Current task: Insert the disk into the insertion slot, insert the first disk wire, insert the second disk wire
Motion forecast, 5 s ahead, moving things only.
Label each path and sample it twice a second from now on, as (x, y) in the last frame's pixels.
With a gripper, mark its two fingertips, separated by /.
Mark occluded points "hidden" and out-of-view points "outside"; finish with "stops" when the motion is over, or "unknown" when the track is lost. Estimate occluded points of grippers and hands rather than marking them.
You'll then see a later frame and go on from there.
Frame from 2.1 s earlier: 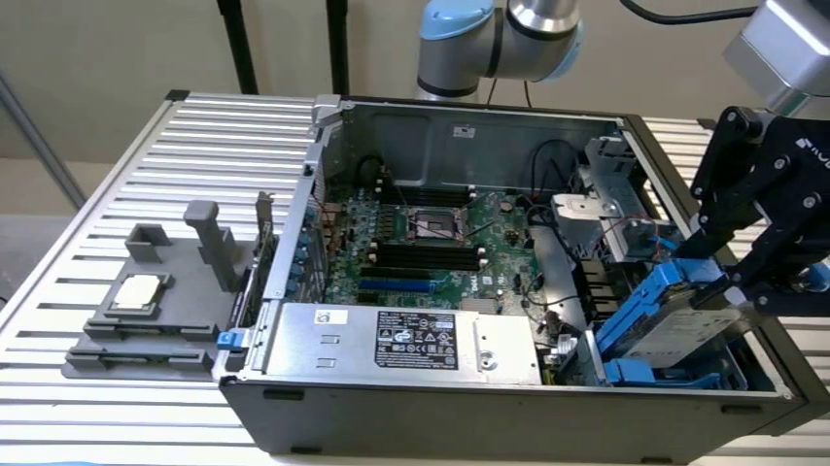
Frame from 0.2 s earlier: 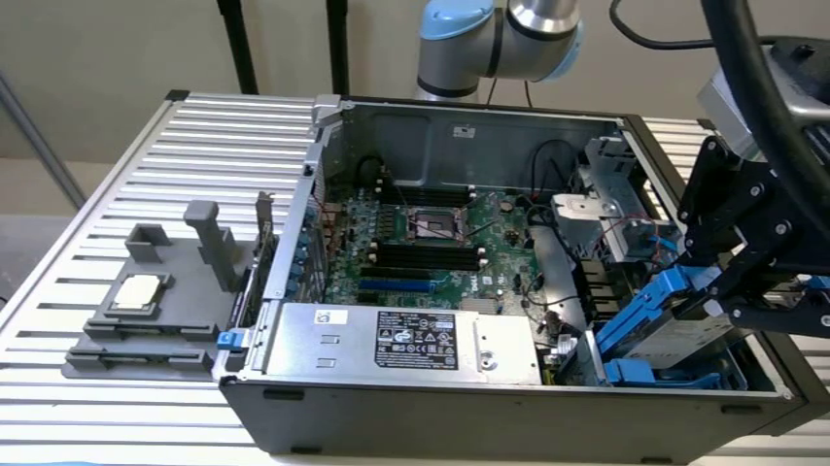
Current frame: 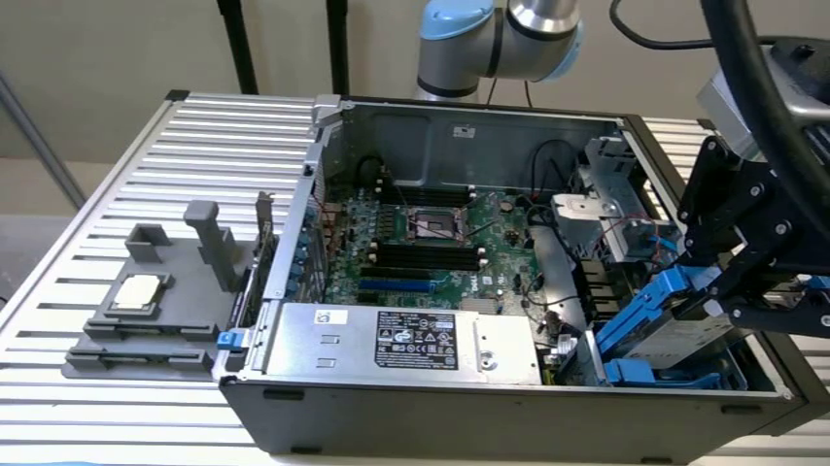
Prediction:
gripper: (674, 284)/(687, 313) (674, 284)/(687, 313) (678, 279)/(692, 307) (678, 277)/(692, 306) (676, 278)/(690, 306) (674, 275)/(688, 303) (670, 271)/(684, 299) (667, 268)/(681, 296) (663, 267)/(677, 294) stops

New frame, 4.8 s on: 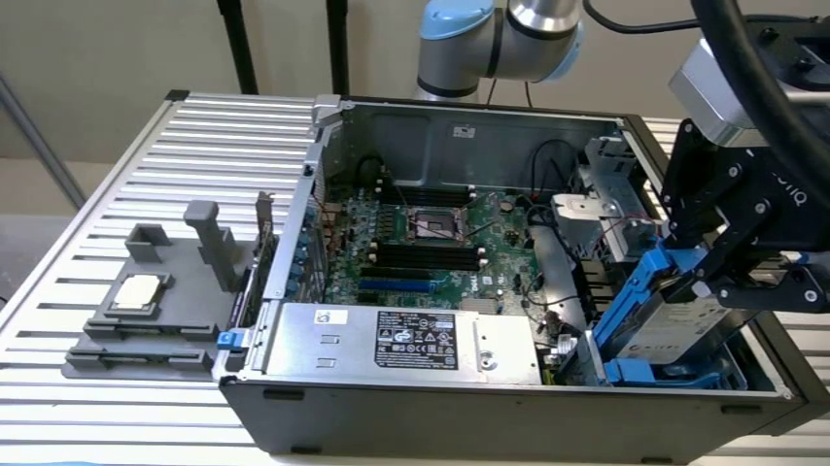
hard disk in blue caddy: (658, 317) (655, 327) (648, 350) stops
gripper: (661, 266)/(676, 294) (660, 264)/(677, 296) (659, 262)/(679, 299) (655, 250)/(687, 309) (654, 247)/(689, 311) (654, 247)/(689, 311) (654, 247)/(689, 311) (654, 247)/(689, 311) (656, 247)/(691, 311) (671, 247)/(708, 311) (689, 248)/(727, 311)

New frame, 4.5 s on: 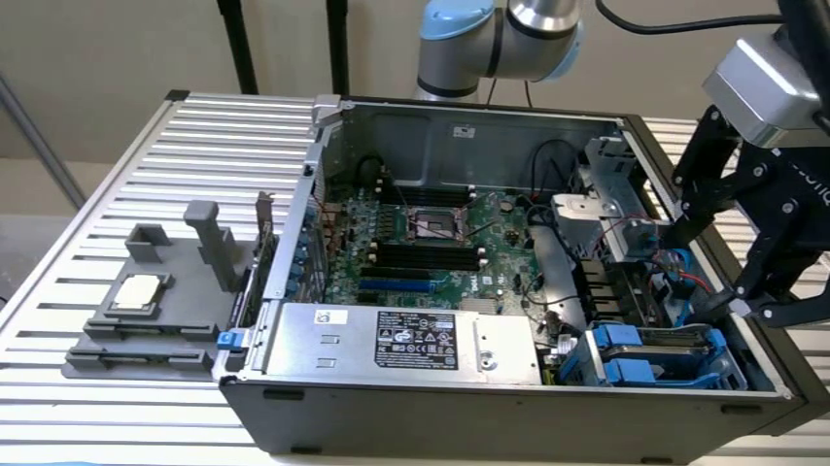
gripper: (671, 247)/(708, 311) (689, 248)/(727, 311) (695, 253)/(734, 316) (696, 257)/(735, 320) (696, 257)/(735, 320) (696, 257)/(735, 320) (696, 258)/(735, 320) (697, 261)/(732, 318) (711, 278)/(730, 308) (720, 295)/(725, 304) (719, 304)/(720, 306)

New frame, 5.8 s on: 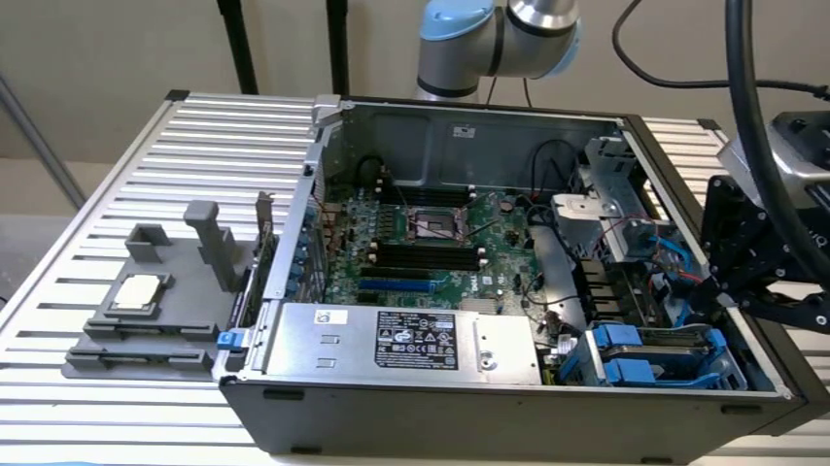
gripper: (703, 304)/(704, 305) (693, 301)/(693, 302) (681, 293)/(682, 296) (668, 281)/(680, 302) (650, 278)/(665, 305) (648, 288)/(663, 316) (656, 306)/(673, 336) (673, 311)/(690, 342) (697, 312)/(715, 343) (709, 312)/(727, 344) (708, 311)/(726, 343)

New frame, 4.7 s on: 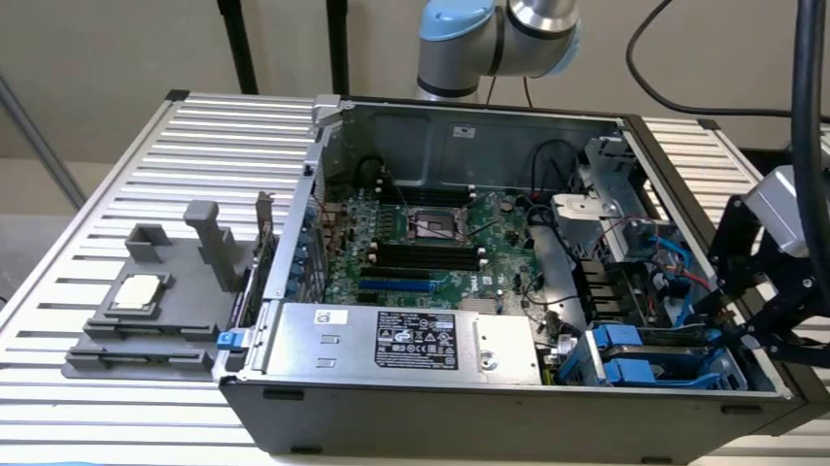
gripper: (709, 312)/(727, 343) (707, 311)/(726, 342) (704, 311)/(724, 341) (700, 309)/(721, 339) (700, 308)/(721, 338) (698, 307)/(719, 337) (697, 307)/(718, 336) (702, 314)/(711, 327) (702, 317)/(707, 324) (690, 315)/(695, 322) (680, 314)/(684, 321)

